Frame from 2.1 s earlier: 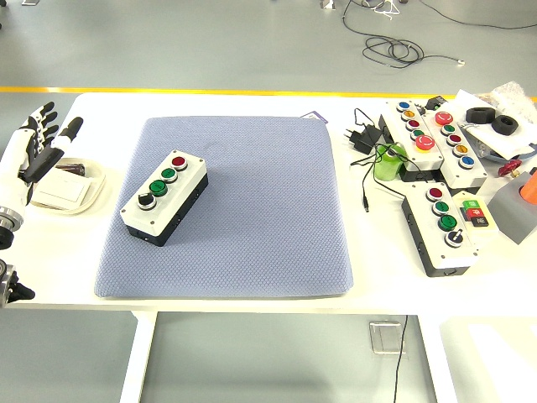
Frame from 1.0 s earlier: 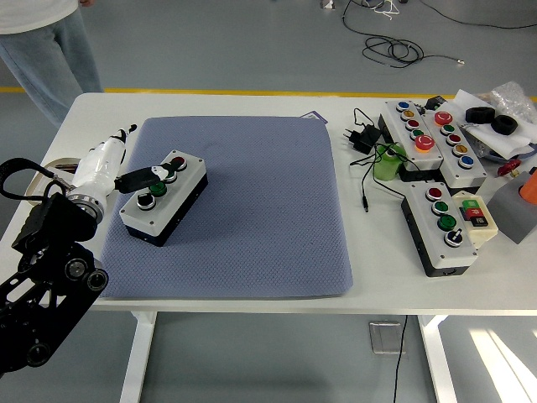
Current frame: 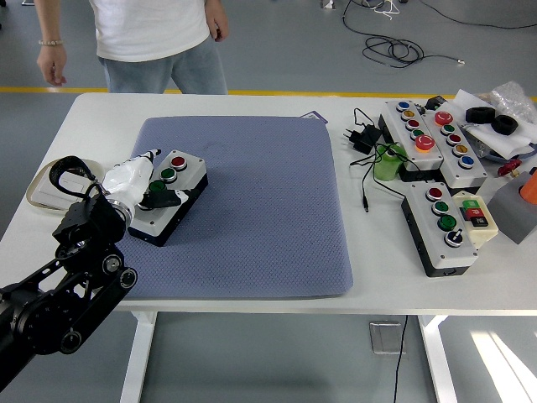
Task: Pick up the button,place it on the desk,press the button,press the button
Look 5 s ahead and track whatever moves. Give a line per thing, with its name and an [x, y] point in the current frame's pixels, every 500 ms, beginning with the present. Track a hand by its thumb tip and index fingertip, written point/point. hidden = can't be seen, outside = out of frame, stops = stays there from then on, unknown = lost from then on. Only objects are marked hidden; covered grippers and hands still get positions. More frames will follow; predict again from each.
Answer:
grey and black four-button control box: [164, 198] [164, 198] [161, 197] [159, 197] [157, 197] [158, 186] [179, 179] [194, 186] [199, 197] stops
white and black robot hand: [196, 192]/[159, 151] [196, 201]/[162, 155] [190, 211]/[163, 156] [182, 216]/[161, 158] [176, 216]/[157, 161] [177, 203]/[156, 150] [192, 201]/[186, 145] [202, 210]/[211, 154] [204, 220]/[220, 167] [204, 215]/[223, 162] [210, 213]/[222, 154]
human hand with bead bracelet on the left: [60, 81]/[63, 83] [127, 61]/[133, 62] [143, 65]/[149, 68] [153, 68]/[159, 70] [164, 78]/[171, 82] [202, 75]/[207, 78] [221, 78]/[222, 82] [213, 83]/[216, 87] [195, 85]/[203, 89] [168, 93]/[181, 95] [164, 97]/[183, 97]
human hand with black watch on the right: [214, 36]/[218, 40] [279, 35]/[282, 40] [278, 43]/[280, 50] [296, 51]/[299, 56] [316, 73]/[319, 79] [340, 78]/[345, 83] [350, 74]/[355, 78] [353, 75]/[358, 79] [355, 78]/[358, 82] [348, 83]/[351, 92] [366, 97]/[375, 99]

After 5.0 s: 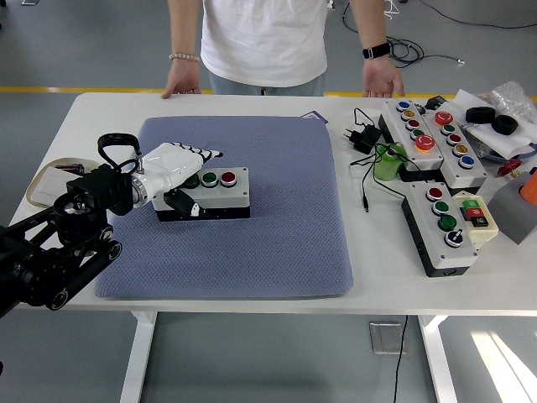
white and black robot hand: [210, 213]/[222, 154] [197, 153]/[188, 81] [203, 112]/[182, 68] [234, 149]/[217, 126] [233, 179]/[217, 160] [227, 191]/[211, 173] [225, 197]/[207, 176] [228, 192]/[211, 170] [242, 184]/[227, 162] [250, 193]/[235, 172] [244, 202]/[228, 180]
human hand with black watch on the right: [366, 97]/[375, 99] [388, 101]/[375, 99] stops

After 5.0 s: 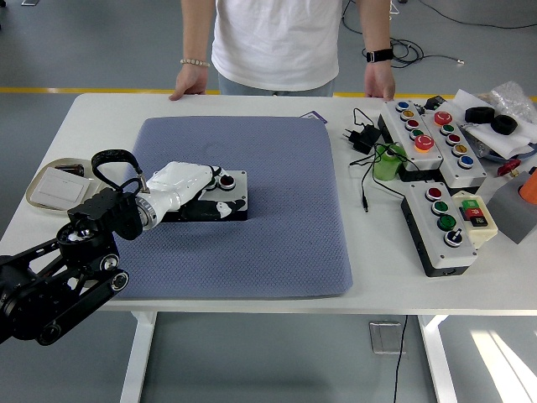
grey and black four-button control box: [198, 196] [197, 194] [196, 191] [199, 182] stops
white and black robot hand: [244, 202]/[228, 180] [245, 192]/[231, 172] [225, 110]/[211, 90] [149, 61]/[143, 51] [96, 57]/[101, 59] [73, 65]/[86, 71] [62, 74]/[78, 79] [61, 81]/[80, 85] [57, 81]/[76, 85] [53, 80]/[72, 84] [53, 79]/[74, 83]
human hand with bead bracelet on the left: [171, 99]/[189, 97] [173, 99]/[190, 97] [174, 97]/[190, 96] [173, 93]/[188, 92] [171, 63]/[183, 72] [166, 4]/[175, 16] outside outside outside outside outside
human hand with black watch on the right: [389, 101]/[376, 99] [389, 101]/[376, 99] [388, 99]/[375, 97] [383, 92]/[372, 92] [259, 66]/[279, 85] [201, 70]/[204, 82] outside outside outside outside outside

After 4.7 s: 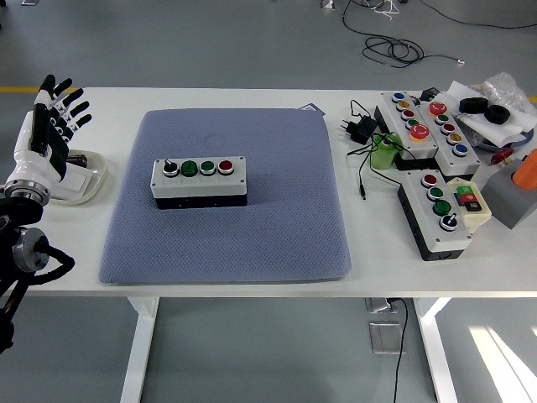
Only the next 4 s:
white and black robot hand: [50, 77]/[70, 81] [55, 80]/[77, 84] [60, 82]/[81, 87] [61, 88]/[82, 93] [65, 94]/[86, 100] [71, 94]/[89, 101] [71, 97]/[90, 105] [71, 98]/[90, 105] [76, 102]/[93, 109]

